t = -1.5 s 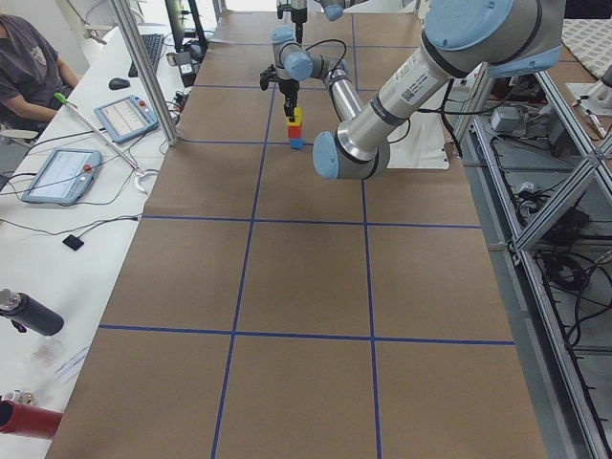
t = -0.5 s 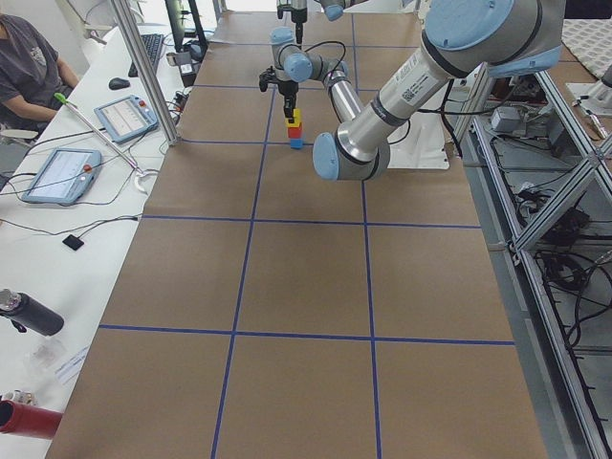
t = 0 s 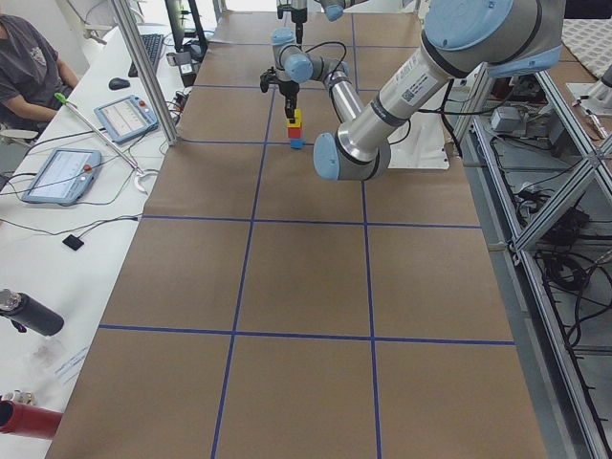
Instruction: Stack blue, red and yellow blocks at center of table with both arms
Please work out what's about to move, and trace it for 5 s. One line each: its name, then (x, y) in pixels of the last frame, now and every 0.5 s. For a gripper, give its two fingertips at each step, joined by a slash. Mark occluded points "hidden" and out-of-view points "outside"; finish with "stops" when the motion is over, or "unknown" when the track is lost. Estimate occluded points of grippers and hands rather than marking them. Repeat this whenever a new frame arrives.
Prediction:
robot's left gripper: (293, 125)/(294, 117) (293, 125)/(295, 117) (293, 125)/(295, 117) (293, 125)/(294, 117) (293, 125)/(294, 117) (292, 125)/(294, 117) (292, 125)/(294, 117) (292, 126)/(294, 114) (291, 124)/(294, 110) (291, 137)/(295, 122) (281, 189)/(291, 172)

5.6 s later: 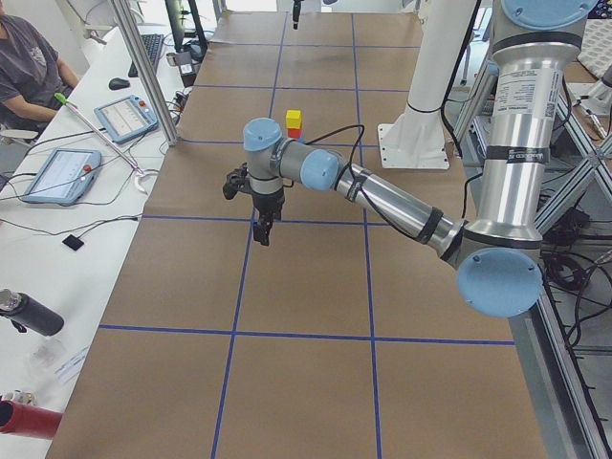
robot's left gripper: (261, 257)/(272, 232) (247, 292)/(256, 262) (245, 297)/(250, 266) (246, 301)/(251, 268) (246, 312)/(252, 279) (245, 324)/(251, 290) (242, 326)/(248, 292) (243, 325)/(250, 292) (243, 322)/(250, 289) (247, 320)/(253, 287) (251, 322)/(257, 288)
robot's right gripper: (298, 30)/(300, 23) (304, 25)/(305, 19) (304, 25)/(305, 19) (301, 18)/(301, 12) (301, 9)/(301, 1) stops

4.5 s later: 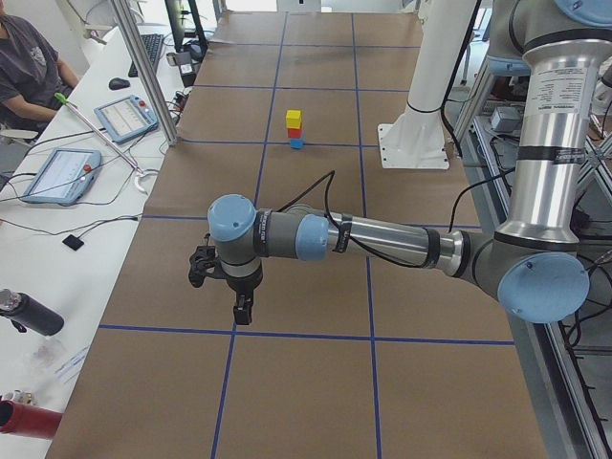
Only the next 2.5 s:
robot's left gripper: (247, 320)/(253, 287) (251, 322)/(257, 288) (266, 326)/(270, 292) (269, 322)/(274, 289) (268, 317)/(273, 284) (268, 316)/(273, 283)

